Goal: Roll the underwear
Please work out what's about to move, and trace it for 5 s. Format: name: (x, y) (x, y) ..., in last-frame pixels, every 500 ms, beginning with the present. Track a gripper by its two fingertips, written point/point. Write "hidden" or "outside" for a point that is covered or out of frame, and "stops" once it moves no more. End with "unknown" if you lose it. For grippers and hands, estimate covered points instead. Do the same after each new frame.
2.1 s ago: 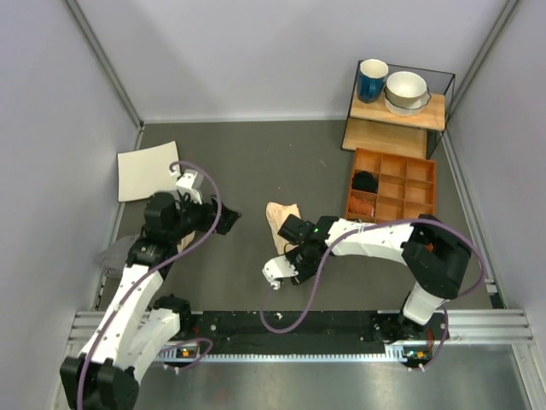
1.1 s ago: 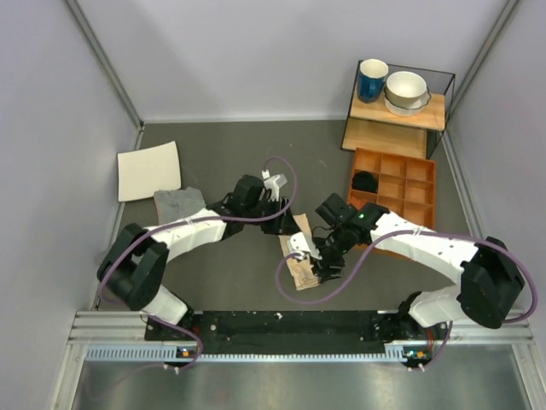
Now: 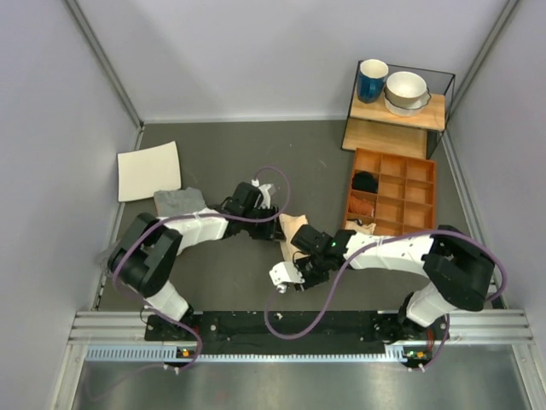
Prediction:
robot's left gripper: (276, 237)/(285, 238) (242, 216)/(254, 222) (222, 208)/(237, 219) (266, 234)/(275, 251) (267, 234)/(286, 256) (214, 225)/(240, 235) (248, 271)/(258, 284) (295, 286)/(299, 308) (298, 264)/(306, 286) (297, 259)/(304, 280) (303, 271)/(303, 271)

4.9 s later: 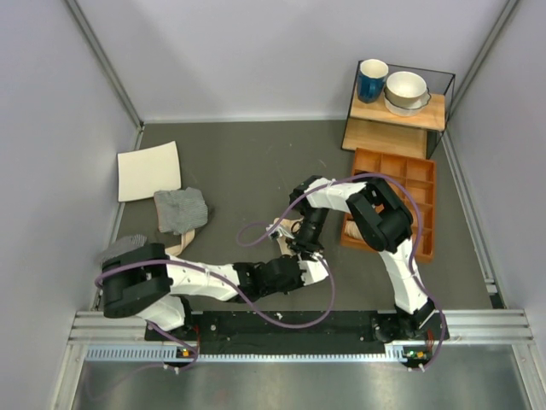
beige underwear: (299, 250) (297, 249) (297, 247) (297, 244) (298, 242) (296, 239) (302, 239) stops
robot's left gripper: (302, 270)/(303, 272) (299, 270)/(299, 270) (295, 268)/(295, 268) (296, 265)/(296, 265) (299, 263)/(300, 264) (267, 244)/(276, 247) (249, 226)/(258, 237) (285, 256)/(290, 273) (296, 248)/(298, 267) (298, 257)/(298, 257) (294, 252)/(294, 253)
robot's right gripper: (309, 277)/(308, 274) (311, 254)/(309, 247) (325, 228)/(324, 219) (322, 281)/(311, 264) (315, 275)/(305, 259) (306, 262)/(302, 255) (306, 257)/(305, 254) (305, 257)/(304, 255) (305, 257)/(304, 255) (308, 254)/(307, 251) (335, 212)/(336, 201)

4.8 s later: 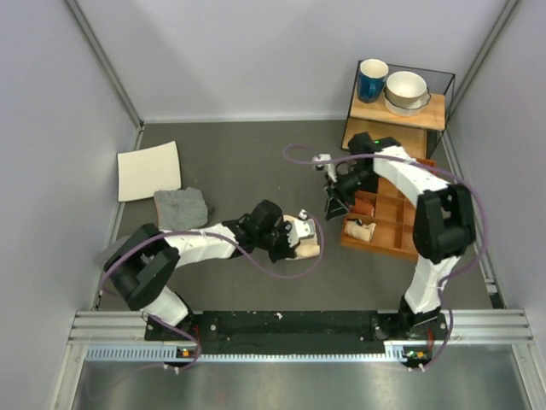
robot's left gripper: (295, 254)/(295, 255) (298, 248)/(298, 248) (298, 247)/(299, 247) (291, 242)/(296, 243) (267, 237)/(272, 245) (289, 247)/(292, 263) (297, 237)/(298, 252) (300, 240)/(300, 240) (300, 240)/(300, 240) (298, 236)/(298, 236) (298, 235)/(298, 236)
robot's right gripper: (325, 219)/(326, 213) (332, 259)/(324, 234) (319, 260)/(309, 238) (312, 247)/(307, 238) (312, 245)/(310, 240) (310, 244)/(309, 243) (310, 245)/(310, 243) (312, 245)/(311, 242) (331, 215)/(333, 204) (327, 222)/(328, 212) (313, 227)/(319, 219)

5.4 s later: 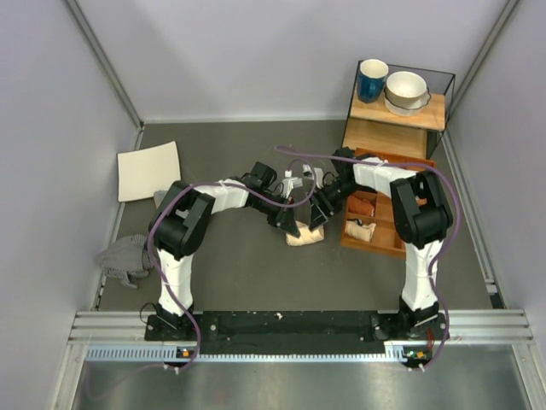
beige underwear: (305, 234) (305, 234) (303, 236) (309, 221) (354, 175) (369, 161) (370, 157) (368, 158) stops
robot's left gripper: (298, 235)/(299, 235) (298, 235)/(299, 235) (281, 227)/(289, 231) (253, 200)/(273, 214) (223, 210)/(246, 228) (218, 218)/(242, 235) stops
robot's right gripper: (310, 230)/(317, 224) (310, 234)/(311, 233) (309, 234)/(309, 234) (313, 225)/(313, 224) (364, 178)/(364, 178) (380, 156)/(380, 156) (377, 158)/(377, 157) (373, 161)/(373, 161) (369, 162)/(370, 162) (367, 164)/(371, 161) (368, 164)/(375, 158)

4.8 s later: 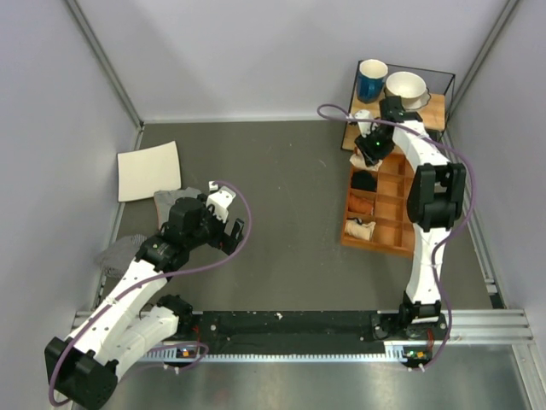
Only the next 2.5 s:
robot's left gripper: (218, 219)/(242, 235) (218, 219)/(242, 235) (218, 219)/(242, 235) (219, 219)/(242, 235) (216, 209)/(241, 221) (189, 196)/(220, 205)
robot's right gripper: (367, 165)/(374, 159) (370, 161)/(376, 155) (372, 168)/(373, 167) (374, 166)/(376, 163) (386, 161)/(412, 144) (414, 156)/(448, 156)

